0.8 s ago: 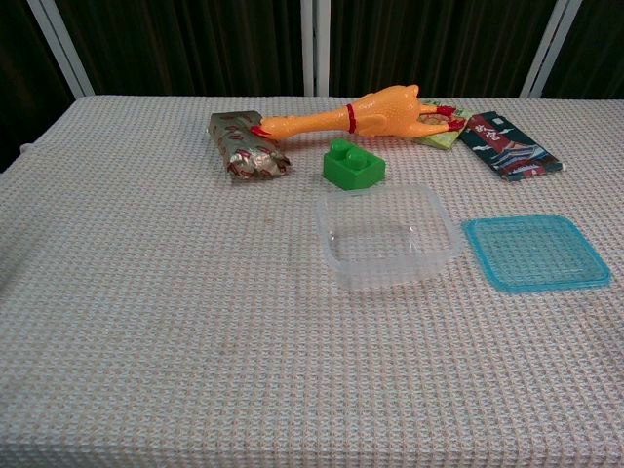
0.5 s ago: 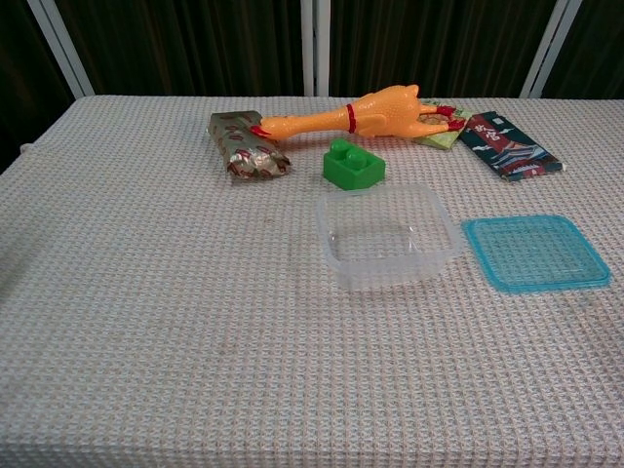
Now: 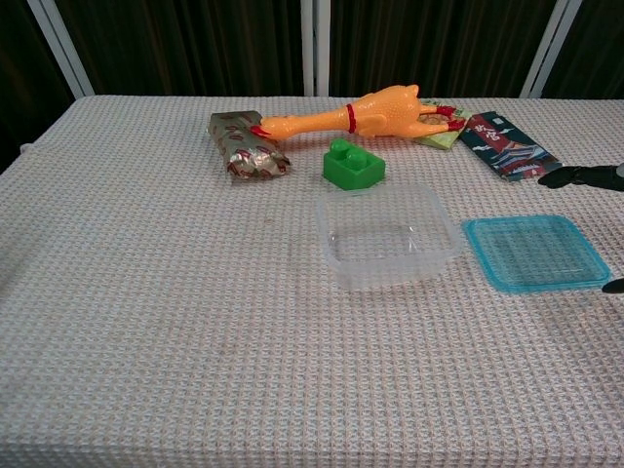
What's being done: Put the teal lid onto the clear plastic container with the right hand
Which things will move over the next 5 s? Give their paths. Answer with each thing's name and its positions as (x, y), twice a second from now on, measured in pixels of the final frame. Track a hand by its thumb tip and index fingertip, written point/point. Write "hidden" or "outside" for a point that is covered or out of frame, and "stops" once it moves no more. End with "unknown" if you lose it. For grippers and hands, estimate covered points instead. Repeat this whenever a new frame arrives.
teal plastic lid: (535, 253) (535, 253) (532, 253) (549, 207) (456, 204) (384, 223) stops
right robot hand: (604, 289)/(548, 186) (567, 291)/(519, 206) (553, 290)/(511, 214) (572, 250)/(526, 165) (480, 245)/(433, 161) (403, 264)/(366, 182) (401, 264)/(367, 184) (401, 265)/(369, 186) (402, 267)/(371, 187) (406, 268)/(367, 182) (425, 269)/(373, 174)

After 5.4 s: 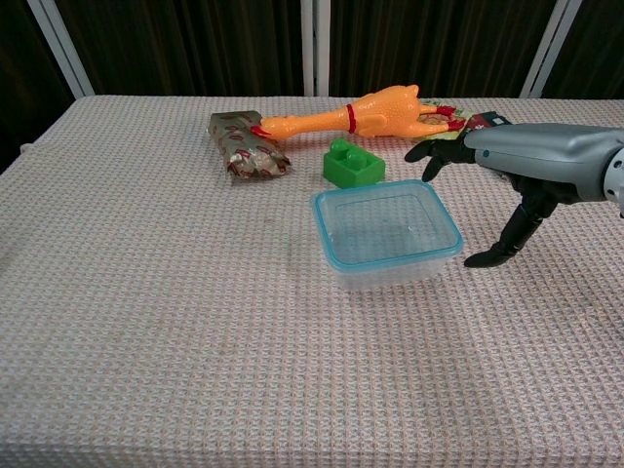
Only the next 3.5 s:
teal plastic lid: (386, 224) (386, 223) (383, 225) (378, 231) (377, 230) (371, 226) (381, 232) (386, 232)
clear plastic container: (387, 237) (387, 236) (384, 238) (379, 243) (378, 243) (374, 240) (382, 245) (386, 245)
right robot hand: (466, 263)/(424, 180) (456, 273)/(416, 192) (450, 280)/(410, 197) (424, 282)/(383, 201) (367, 286)/(326, 208) (364, 297)/(321, 214) (401, 282)/(356, 199) (498, 334)/(445, 248)

